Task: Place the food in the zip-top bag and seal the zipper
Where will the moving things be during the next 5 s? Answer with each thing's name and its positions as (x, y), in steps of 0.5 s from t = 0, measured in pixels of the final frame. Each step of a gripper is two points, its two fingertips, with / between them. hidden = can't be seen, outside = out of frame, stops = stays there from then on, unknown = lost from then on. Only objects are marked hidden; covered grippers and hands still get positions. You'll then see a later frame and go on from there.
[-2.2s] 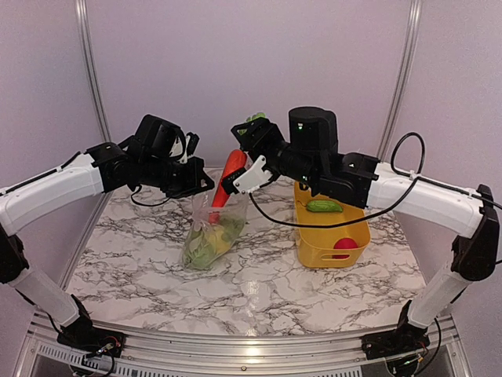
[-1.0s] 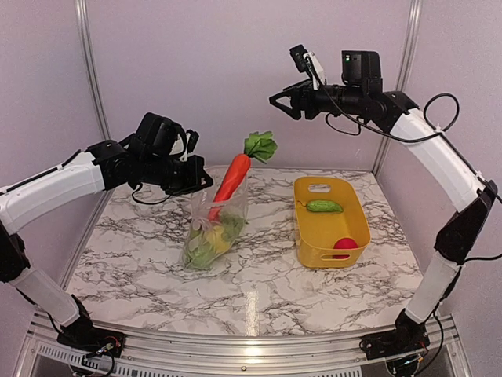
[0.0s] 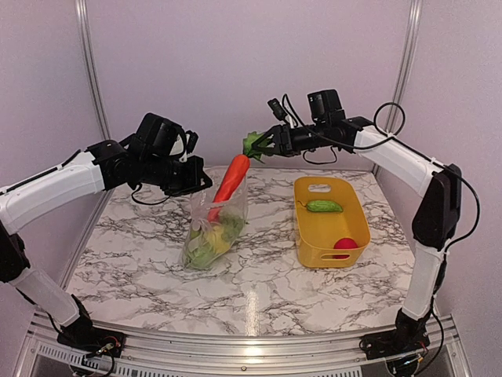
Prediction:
clear zip-top bag: (216, 219) (215, 217) (215, 214) (213, 215) (210, 218) (209, 218) (207, 220) stops
orange carrot with green leaves: (236, 174) (233, 169) (228, 163) (221, 174) (215, 189) (215, 198) (213, 212) (210, 215) (211, 216) stops
light green cabbage: (200, 254) (200, 253) (201, 252) (199, 252) (196, 252) (194, 254) (191, 254) stops
yellow lemon: (218, 239) (218, 238) (218, 236) (215, 236) (212, 238) (210, 239) (207, 241) stops
robot's left gripper: (210, 184)/(210, 184) (209, 183)/(209, 182) (208, 177)/(208, 177) (206, 171)/(206, 171) (205, 174)/(205, 174) (201, 176)/(201, 176) (199, 179)/(199, 179) (199, 180)/(200, 180) (197, 181)/(197, 180) (200, 181)/(201, 181) (202, 181)/(207, 179)
robot's right gripper: (253, 148)/(260, 149) (244, 128)/(245, 127) (229, 130)/(230, 130) (223, 149)/(224, 149) (217, 170)/(217, 170) (226, 166)/(226, 166) (217, 193)/(217, 193) (206, 185)/(218, 175) (225, 171)/(225, 152) (229, 214)/(223, 198) (224, 205)/(224, 205)

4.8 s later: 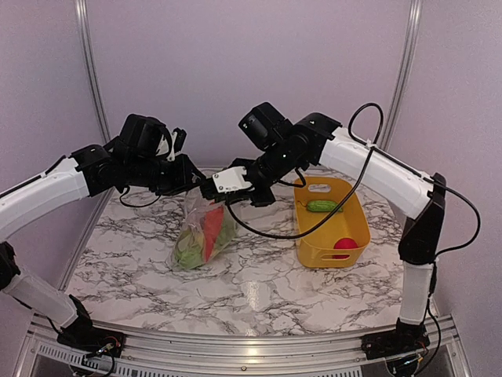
clear zip-top bag: (206, 225) (206, 217) (214, 220) (213, 218) (209, 215) (209, 216) (209, 217) (209, 217) (207, 221) (197, 223) (202, 221)
light green cabbage: (189, 254) (187, 250) (194, 251) (194, 250) (191, 248) (190, 248) (190, 248) (190, 248) (188, 248) (177, 249) (185, 254)
green grape bunch: (224, 230) (224, 229) (234, 234) (235, 233) (231, 229) (230, 230) (229, 231) (229, 231) (228, 231) (218, 234) (226, 235)
robot's left gripper: (200, 182)/(205, 180) (204, 171)/(204, 171) (207, 177)/(207, 177) (207, 176)/(207, 175) (200, 174)/(201, 174) (203, 175)/(203, 175) (203, 176)/(204, 176) (203, 176)/(204, 176) (204, 176)/(204, 176) (196, 172)/(196, 172) (197, 176)/(197, 176)
robot's right gripper: (227, 205)/(227, 204) (222, 203)/(222, 203) (230, 183)/(225, 158) (284, 152)/(287, 138) (264, 158)/(265, 145) (232, 178)/(232, 164) (234, 177)/(234, 168) (232, 178)/(232, 178) (208, 196)/(208, 196) (212, 204)/(212, 188) (232, 186)/(236, 171)

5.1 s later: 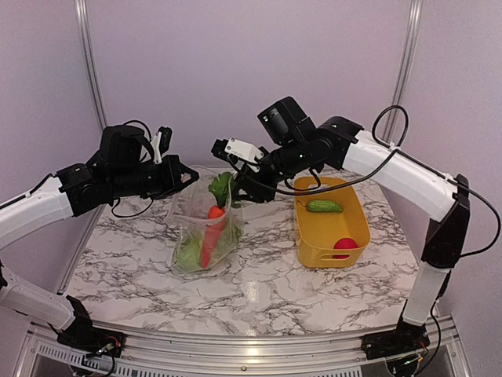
clear zip-top bag: (206, 221) (201, 226) (204, 225) (208, 215) (216, 203) (220, 206) (215, 211) (209, 220) (209, 235) (212, 239) (210, 235)
orange carrot with green leaves: (215, 218) (212, 221) (213, 217) (213, 209) (216, 201) (221, 203) (216, 205) (211, 211) (214, 227) (217, 232) (215, 225)
light green cabbage: (190, 256) (181, 254) (185, 255) (195, 252) (216, 248) (226, 251) (217, 255) (201, 259) (192, 263) stops
yellow lemon: (209, 248) (202, 247) (205, 247) (212, 239) (230, 228) (240, 229) (230, 235) (217, 244) (212, 252) stops
green grape bunch: (230, 236) (220, 238) (222, 235) (224, 224) (231, 208) (241, 208) (234, 214) (225, 224) (226, 239) stops
robot's left gripper: (197, 176)/(197, 176) (199, 182)/(200, 181) (199, 178)/(199, 178) (202, 178)/(202, 178) (198, 157)/(207, 154) (196, 172)/(204, 170) (197, 181)/(198, 181) (198, 182)/(199, 181) (207, 204)/(207, 204) (208, 208)/(209, 208) (209, 197)/(210, 197)
robot's right gripper: (232, 196)/(237, 182) (231, 180)/(240, 173) (230, 194)/(239, 190) (230, 192)/(230, 191) (222, 158)/(222, 158) (224, 161)/(224, 161) (222, 164)/(224, 162) (265, 145)/(274, 136) (315, 177)/(321, 169) (324, 200)/(326, 189) (321, 206)/(322, 195)

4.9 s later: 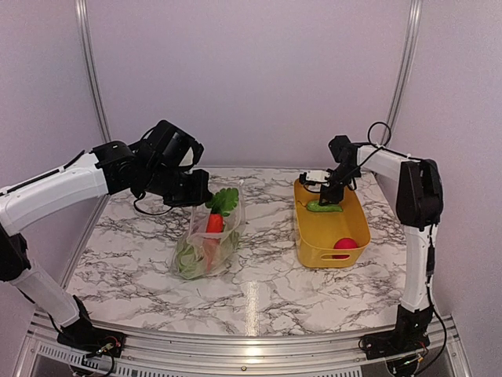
green cucumber: (324, 206) (324, 206) (319, 196) (273, 161) (228, 194) (220, 214) (219, 225) (218, 237) (217, 243) stops
robot's right gripper: (321, 205)/(323, 194) (322, 211)/(322, 201) (324, 201)/(324, 194) (270, 164)/(269, 154) (226, 198)/(222, 185) (218, 218)/(214, 206) (213, 207)/(208, 193) (219, 222)/(211, 194) (234, 222)/(225, 203) (236, 230)/(225, 212) (246, 232)/(231, 211)

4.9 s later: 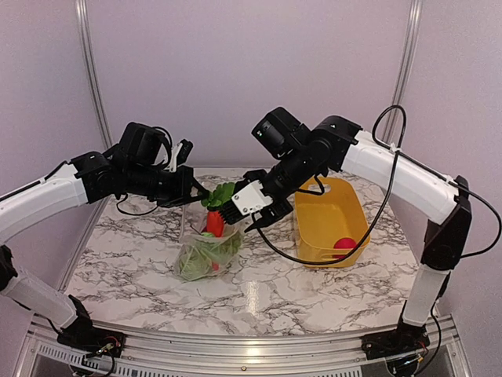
clear zip-top bag: (209, 236) (207, 235) (204, 228) (201, 214) (202, 220) (202, 223) (201, 226) (201, 226) (201, 227) (203, 230) (203, 232)
orange carrot with green leaves: (216, 221) (215, 222) (215, 222) (210, 218) (212, 221) (213, 224) (211, 227) (212, 228) (212, 229) (214, 232) (214, 234)
green cucumber: (217, 245) (211, 247) (193, 247) (185, 236) (186, 239) (186, 241) (185, 245) (185, 245) (186, 246) (187, 247) (189, 249)
red apple: (345, 248) (345, 248) (345, 248) (345, 248) (345, 248) (345, 248) (345, 248) (345, 248) (342, 239) (332, 213) (305, 192)
light green cabbage: (193, 265) (193, 264) (191, 262) (178, 249) (177, 254) (177, 256) (176, 258) stops
yellow lemon: (213, 257) (212, 256) (212, 255) (202, 246) (202, 250) (202, 252) (201, 254) (201, 254) (201, 255) (203, 257) (204, 259)
green grape bunch: (230, 243) (228, 242) (227, 235) (222, 228) (221, 232) (221, 236) (220, 239) (220, 239) (220, 240) (221, 242) (221, 244)
robot's left gripper: (207, 195)/(207, 195) (204, 195)/(210, 193) (196, 195)/(198, 194) (196, 178)/(196, 178) (197, 185)/(197, 185) (197, 190)/(197, 190) (197, 192)/(197, 192) (198, 192)/(198, 192) (198, 193)/(198, 193) (200, 195)/(200, 195) (202, 197)/(202, 197)
robot's right gripper: (246, 231)/(231, 209) (232, 223)/(228, 218) (229, 205)/(229, 205) (241, 196)/(234, 176) (301, 184)/(300, 172) (331, 223)/(331, 214) (336, 237)/(338, 223) (342, 252)/(345, 236) (342, 254)/(345, 239) (336, 231)/(338, 220) (301, 186)/(303, 172)

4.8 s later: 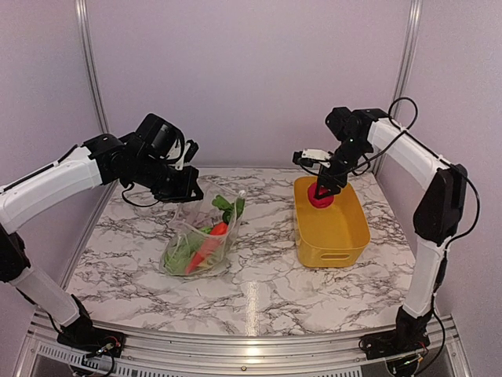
orange carrot with green leaves: (214, 233) (215, 236) (214, 236) (214, 236) (214, 235) (218, 240) (220, 243) (220, 242) (220, 243) (220, 241) (218, 240)
red apple: (321, 195) (272, 186) (233, 193) (213, 223) (204, 237) (201, 239) (200, 240) (201, 239) (202, 240) (198, 240) (190, 243)
light green cabbage: (178, 260) (179, 261) (179, 261) (179, 261) (177, 258) (184, 260) (190, 261) stops
green grape bunch: (221, 243) (222, 245) (222, 246) (222, 246) (221, 245) (228, 252) (232, 255) (232, 254) (232, 254) (232, 251) (230, 249)
robot's left gripper: (201, 197)/(201, 197) (202, 197)/(202, 197) (203, 197)/(203, 197) (202, 196)/(202, 196) (204, 196)/(204, 196) (203, 195)/(203, 195) (205, 195)/(205, 195) (206, 194)/(206, 194) (207, 196)/(207, 196) (204, 193)/(209, 194) (214, 146)/(227, 157)
robot's right gripper: (316, 198)/(319, 186) (276, 183)/(273, 166) (232, 200)/(224, 176) (214, 215)/(206, 189) (232, 204)/(227, 175) (264, 207)/(260, 185) (255, 222)/(248, 201) (248, 216)/(246, 206) (248, 215)/(246, 206) (249, 209)/(249, 209) (247, 204)/(247, 204)

